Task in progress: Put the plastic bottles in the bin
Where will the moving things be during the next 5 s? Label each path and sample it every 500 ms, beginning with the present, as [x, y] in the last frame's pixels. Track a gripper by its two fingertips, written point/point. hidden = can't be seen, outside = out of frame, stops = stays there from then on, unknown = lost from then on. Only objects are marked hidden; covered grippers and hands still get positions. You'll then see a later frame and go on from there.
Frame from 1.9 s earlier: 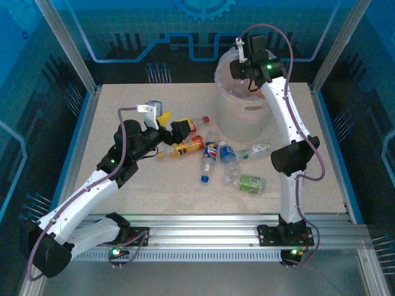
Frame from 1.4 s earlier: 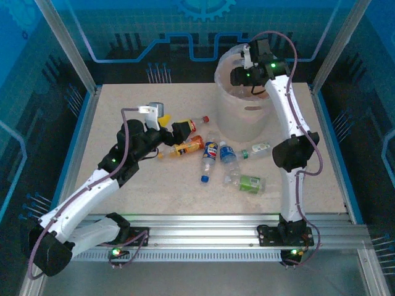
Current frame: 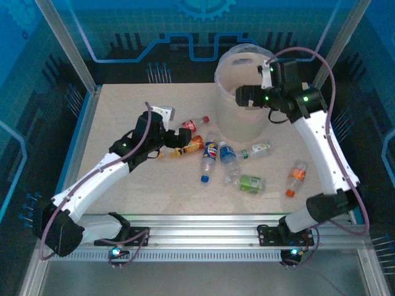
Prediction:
red-label cola bottle: [184, 129] [184, 129] [184, 129] [184, 129] [180, 126] [172, 122] [168, 113] [166, 99] [200, 105] [215, 113] [218, 110]
robot's left gripper: [167, 128]/[188, 131] [156, 121]/[177, 127] [161, 125]/[178, 132] [166, 127]/[181, 133] [164, 130]/[180, 135] [161, 132]/[174, 135] [162, 132]/[171, 134] [164, 115]/[173, 116] [199, 125]/[205, 128] [213, 132]/[217, 137] [213, 133]/[218, 139]
robot's right gripper: [240, 95]/[265, 94] [253, 110]/[279, 112] [256, 110]/[282, 114] [257, 109]/[282, 113] [256, 108]/[282, 112] [256, 108]/[281, 112] [252, 108]/[277, 112] [238, 107]/[259, 110] [215, 100]/[231, 101] [213, 88]/[226, 88] [214, 87]/[219, 87]

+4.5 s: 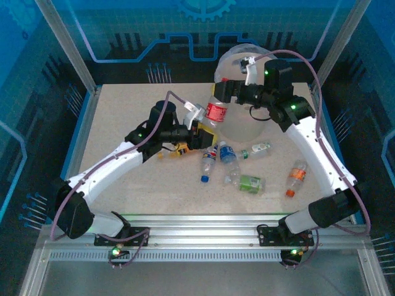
red-label cola bottle: [215, 113] [218, 110] [223, 100] [241, 77] [249, 67] [242, 78] [241, 86] [241, 88] stops
robot's left gripper: [213, 132]/[217, 137] [213, 133]/[218, 139] [202, 125]/[215, 138] [190, 121]/[207, 132] [188, 121]/[205, 132] [188, 122]/[205, 133] [187, 124]/[204, 134] [184, 127]/[203, 136] [176, 131]/[195, 137] [166, 139]/[186, 147] [169, 139]/[187, 150]
robot's right gripper: [213, 88]/[226, 88] [214, 87]/[219, 87] [222, 68]/[228, 67] [246, 27]/[255, 26] [252, 38]/[260, 39] [245, 53]/[252, 55] [245, 66]/[252, 69] [248, 70]/[267, 75] [243, 70]/[267, 73] [245, 92]/[271, 94] [249, 98]/[274, 101]

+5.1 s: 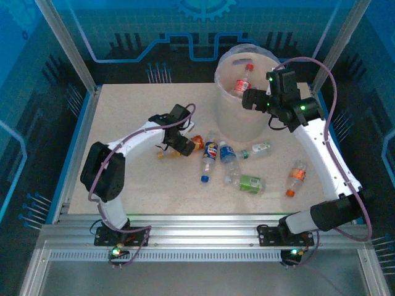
orange juice bottle with yellow cap: [181, 147] [181, 147] [181, 142] [181, 136] [180, 130] [182, 116] [188, 110] [193, 111] [200, 102] [228, 69] [244, 58]
robot's left gripper: [170, 138]/[187, 149] [167, 142]/[183, 153] [163, 145]/[178, 153] [168, 148]/[178, 152] [169, 144]/[179, 147] [177, 131]/[186, 132] [188, 127]/[195, 127] [193, 129]/[200, 130] [192, 127]/[205, 129] [181, 122]/[195, 126] [177, 123]/[193, 127]
robot's right gripper: [249, 98]/[274, 101] [251, 97]/[276, 101] [250, 97]/[276, 101] [250, 97]/[275, 101] [241, 101]/[264, 104] [214, 105]/[232, 104] [192, 109]/[207, 106] [186, 104]/[197, 101] [191, 100]/[198, 99] [226, 57]/[235, 58] [246, 44]/[256, 46]

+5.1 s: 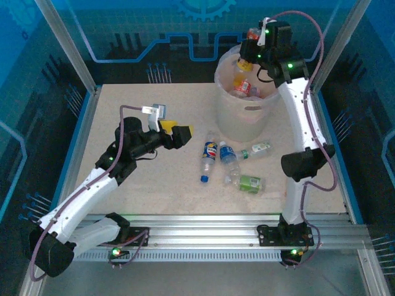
orange juice bottle with yellow cap: [246, 58] [240, 74] [237, 75] [234, 77] stops
robot's left gripper: [177, 123]/[192, 127] [175, 124]/[191, 128] [176, 124]/[192, 128] [176, 130]/[193, 132] [180, 134]/[197, 136] [186, 140]/[203, 142] [189, 145]/[208, 148] [195, 157]/[214, 161] [196, 162]/[215, 167] [196, 160]/[215, 164] [196, 162]/[207, 165]
robot's right gripper: [244, 47]/[254, 49] [237, 66]/[245, 67] [229, 75]/[242, 79] [231, 71]/[249, 75] [238, 63]/[247, 65] [233, 68]/[241, 70] [236, 69]/[244, 71] [237, 69]/[254, 72] [247, 91]/[270, 95] [254, 98]/[278, 103] [252, 99]/[276, 104]

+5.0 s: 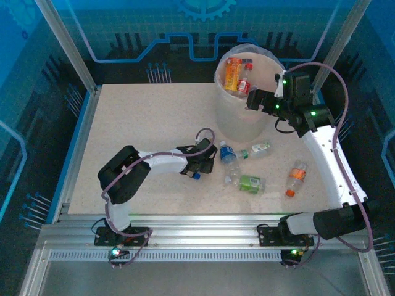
Pepsi bottle with blue cap: [203, 154] [197, 147] [188, 126] [196, 115] [201, 112] [202, 108] [225, 75] [246, 61] [252, 69] [251, 81] [250, 92]
robot's left gripper: [196, 162]/[207, 165] [190, 157]/[202, 159] [184, 137]/[196, 139] [196, 127]/[206, 129] [202, 124]/[211, 127] [200, 123]/[215, 127] [192, 121]/[207, 127] [181, 127]/[199, 133] [180, 130]/[198, 135] stops
robot's right gripper: [252, 99]/[276, 104] [245, 101]/[267, 106] [227, 101]/[245, 104] [202, 109]/[216, 108] [194, 108]/[206, 107] [196, 105]/[203, 105] [213, 70]/[222, 69] [248, 47]/[260, 49] [250, 63]/[260, 65] [244, 72]/[258, 77] [251, 77]/[268, 83]

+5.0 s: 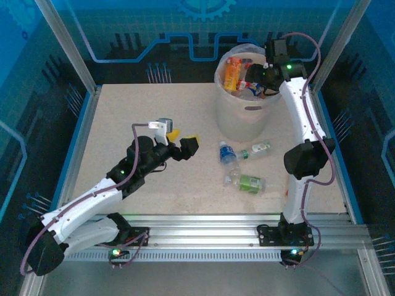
blue-label water bottle: [229, 159] [229, 159] [229, 159] [229, 159] [229, 159] [229, 159] hidden hidden hidden [202, 143] [207, 139]
robot's left gripper: [179, 131]/[197, 136] [179, 131]/[197, 136] [185, 142]/[203, 143] [204, 156]/[224, 157] [213, 160]/[234, 161] [215, 161]/[236, 163] [207, 161]/[227, 163] [208, 161]/[221, 162] [198, 161]/[210, 161] [194, 148]/[206, 151] [205, 140]/[215, 146]
robot's right gripper: [250, 77]/[267, 83] [256, 78]/[276, 82] [259, 100]/[283, 104] [267, 133]/[291, 139] [265, 139]/[289, 145] [264, 137]/[287, 143] [263, 137]/[286, 143] [261, 138]/[284, 143] [253, 136]/[274, 142] [229, 132]/[246, 136] [206, 129]/[221, 128]

